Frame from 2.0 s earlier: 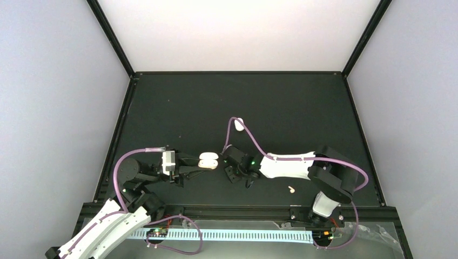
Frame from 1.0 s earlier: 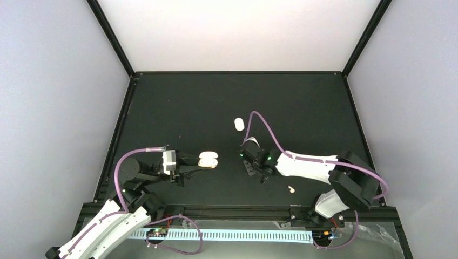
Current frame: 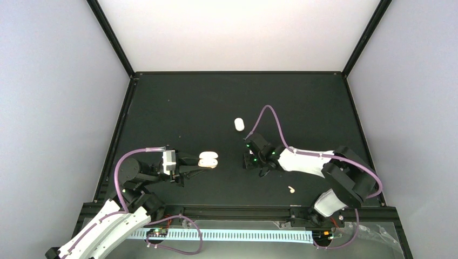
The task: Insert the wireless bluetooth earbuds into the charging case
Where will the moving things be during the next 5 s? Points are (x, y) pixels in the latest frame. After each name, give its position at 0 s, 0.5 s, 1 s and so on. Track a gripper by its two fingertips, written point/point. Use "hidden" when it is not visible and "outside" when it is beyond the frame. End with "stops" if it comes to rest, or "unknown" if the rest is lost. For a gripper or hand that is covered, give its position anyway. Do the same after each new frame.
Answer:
first white earbud: hidden hidden hidden (249, 168) (249, 168) (249, 168) (249, 168) (249, 168) (249, 168) (249, 168) (246, 141)
right gripper: (244, 166)/(250, 169) (246, 165)/(252, 168) (244, 169)/(250, 172) (245, 167)/(250, 170) (245, 166)/(250, 170) (245, 166)/(250, 170) (246, 167)/(250, 170) (246, 166)/(250, 169) (247, 166)/(250, 169) (248, 166)/(250, 169) (246, 137)/(246, 141)

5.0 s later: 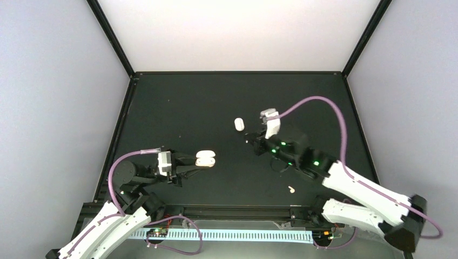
white charging case with hinged lid: (205, 158) (206, 158) (207, 158) (207, 158) (210, 145) (216, 138) (218, 134) stops
first white earbud: (246, 139) (245, 146) (243, 154) (243, 157) (239, 133) (226, 132) (226, 130) (225, 128) stops
left gripper: (208, 158)/(209, 167) (208, 158)/(210, 167) (209, 158)/(211, 167) (209, 158)/(211, 168) (212, 145)/(215, 154) (218, 138)/(221, 147) (220, 134)/(223, 143) stops
right gripper: (245, 134)/(246, 140) (243, 141)/(244, 148) (241, 148)/(243, 156) (240, 150)/(242, 159) (238, 127)/(238, 134) (226, 128)/(225, 134) (226, 126)/(225, 132) (226, 124)/(225, 130) (225, 124)/(223, 130) stops

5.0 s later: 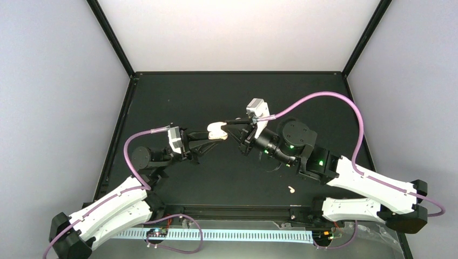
right gripper: (224, 122)/(222, 127) (224, 120)/(221, 126) (224, 119)/(221, 125) (225, 119)/(221, 125) (226, 119)/(221, 126) (228, 119)/(219, 129) (236, 115)/(222, 131) (251, 112)/(233, 126) (251, 113)/(232, 127) (247, 115)/(229, 130) (244, 117)/(227, 133)

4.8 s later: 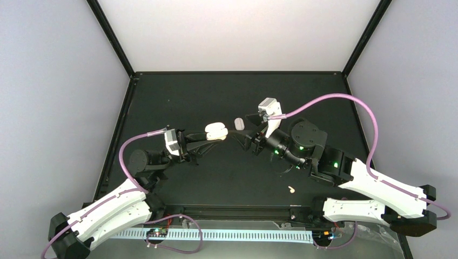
white charging case with hinged lid: (216, 132) (217, 130) (216, 131) (215, 132) (215, 132) (215, 132) (217, 133) (219, 134) (211, 139) (205, 144) (203, 147)
first white earbud: (224, 132) (225, 132) (224, 133) (223, 134) (223, 133) (223, 133) (223, 135) (224, 137) (217, 141) (210, 146) (209, 149)
left gripper: (218, 132)/(221, 140) (219, 131)/(222, 140) (218, 132)/(221, 140) (217, 132)/(220, 141) (217, 132)/(220, 140) (217, 132)/(220, 140) (219, 133)/(222, 141) (221, 134)/(224, 143) (214, 139)/(217, 148) (207, 144)/(210, 154) (206, 147)/(209, 155)
right gripper: (245, 116)/(228, 132) (240, 118)/(225, 134) (243, 117)/(226, 133) (245, 115)/(228, 131) (245, 116)/(227, 132) (244, 116)/(227, 132) (243, 116)/(226, 132) (246, 114)/(228, 131) (264, 133)/(253, 144) (280, 163)/(277, 170) (289, 180)/(286, 185)

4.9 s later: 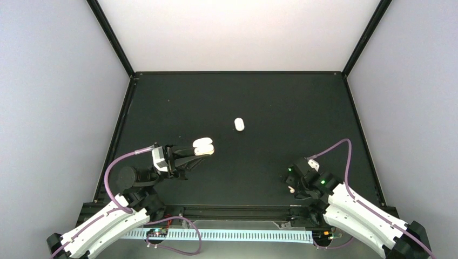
white charging case with hinged lid: (203, 147) (204, 147) (205, 147) (205, 147) (205, 147) (204, 148) (197, 151) (198, 150) (213, 140) (228, 137) (231, 140)
first white earbud: (209, 149) (210, 149) (210, 150) (210, 150) (210, 150) (209, 150) (202, 154) (204, 152) (219, 143) (232, 139) hidden
second white earbud: (291, 190) (291, 190) (291, 190) (291, 190) (284, 180) (273, 167) hidden hidden hidden hidden hidden
left gripper: (206, 147)/(209, 155) (207, 147)/(210, 156) (208, 147)/(210, 156) (208, 147)/(210, 156) (208, 147)/(210, 156) (206, 148)/(209, 157) (200, 151)/(203, 160) (201, 149)/(204, 158) (216, 140)/(219, 148) (231, 137)/(233, 145) (234, 140)/(236, 148)
right gripper: (288, 179)/(286, 185) (291, 183)/(288, 189) (291, 186)/(288, 190) (292, 187)/(289, 190) (285, 178)/(283, 181) (272, 164)/(271, 168) (254, 165)/(255, 169) (246, 157)/(249, 160) (251, 145)/(252, 149) (246, 143)/(247, 147) (236, 143)/(236, 147)

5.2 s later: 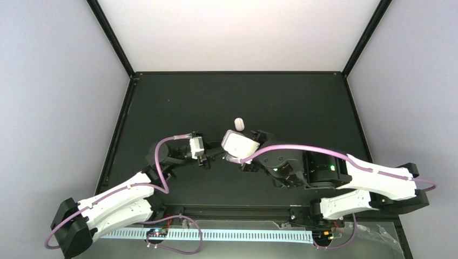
white charging case with hinged lid: (232, 141) (233, 141) (234, 142) (234, 142) (234, 141) (233, 141) (232, 140) (230, 140) (228, 146) (228, 143) (223, 144)
left gripper: (235, 141)/(236, 149) (236, 141)/(238, 149) (237, 142)/(238, 150) (237, 142)/(238, 149) (237, 141)/(238, 149) (236, 141)/(238, 148) (235, 140)/(237, 148) (233, 140)/(235, 149) (230, 146)/(233, 154) (230, 142)/(232, 150) (224, 141)/(226, 149)
right gripper: (233, 143)/(233, 147) (230, 141)/(229, 145) (230, 142)/(229, 146) (230, 142)/(229, 146) (230, 141)/(228, 146) (230, 141)/(227, 146) (238, 134)/(232, 139) (260, 116)/(247, 120) (248, 121)/(236, 131) (252, 125)/(240, 133) (266, 135)/(256, 140)

